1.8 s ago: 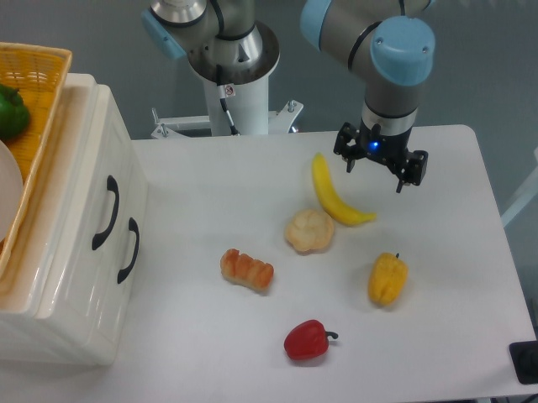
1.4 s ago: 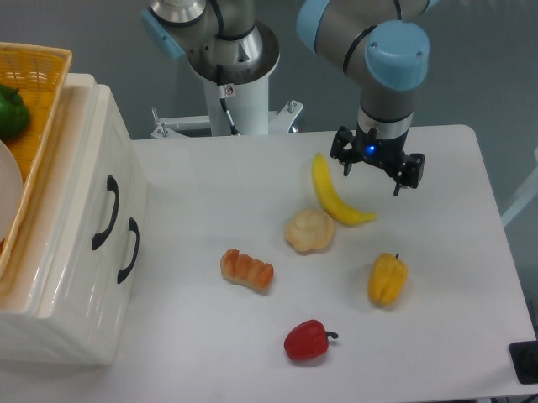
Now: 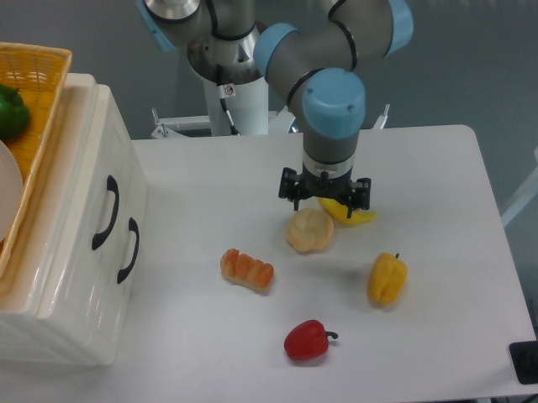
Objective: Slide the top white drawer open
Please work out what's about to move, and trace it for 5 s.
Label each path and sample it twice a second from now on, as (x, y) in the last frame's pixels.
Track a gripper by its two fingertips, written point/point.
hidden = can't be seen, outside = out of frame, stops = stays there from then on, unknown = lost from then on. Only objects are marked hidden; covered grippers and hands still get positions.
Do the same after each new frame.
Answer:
gripper: (346, 214)/(297, 208) (308, 222)/(259, 222) (264, 235)/(213, 235) (227, 240)/(176, 236) (200, 235)/(148, 229) (187, 227)/(134, 219) (181, 219)/(129, 212) (174, 216)/(122, 210) (171, 218)/(119, 210) stops

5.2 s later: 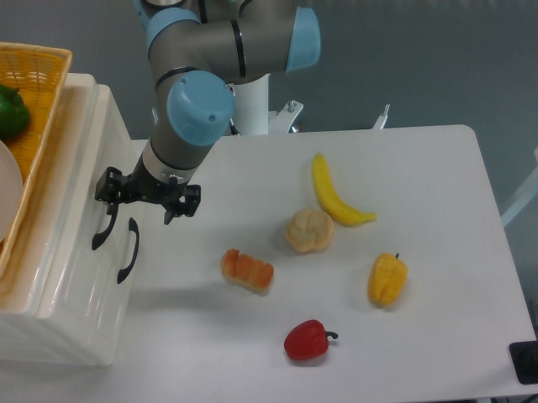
top white drawer: (52, 212) (52, 212) (52, 212) (52, 212) (52, 212) (53, 212) (60, 212) (67, 213) (73, 213) (82, 214) (97, 215)
gripper: (163, 220)/(111, 211) (163, 221)/(111, 212) (164, 222)/(111, 213) (164, 222)/(112, 213) (166, 222)/(113, 214) (164, 222)/(112, 214) (173, 222)/(121, 214) (181, 221)/(129, 214) (188, 222)/(136, 217) (197, 223)/(145, 218) (215, 223)/(164, 219)

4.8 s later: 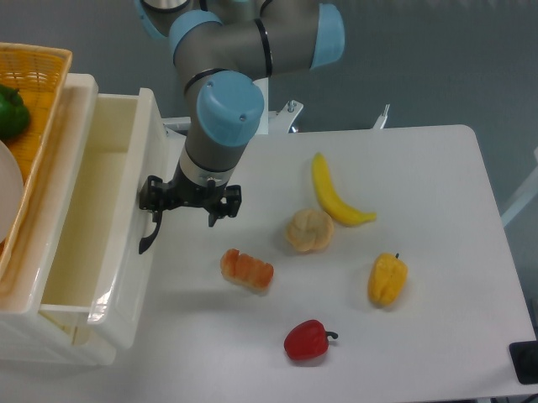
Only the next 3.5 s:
top white drawer: (92, 215) (107, 217) (115, 218) (122, 218) (127, 220) stops
gripper: (208, 222)/(157, 218) (227, 223)/(175, 221) (238, 223)/(186, 221) (244, 223)/(193, 223) (252, 222)/(201, 222) (258, 221)/(208, 222) (277, 220)/(227, 223) (317, 218)/(264, 209)

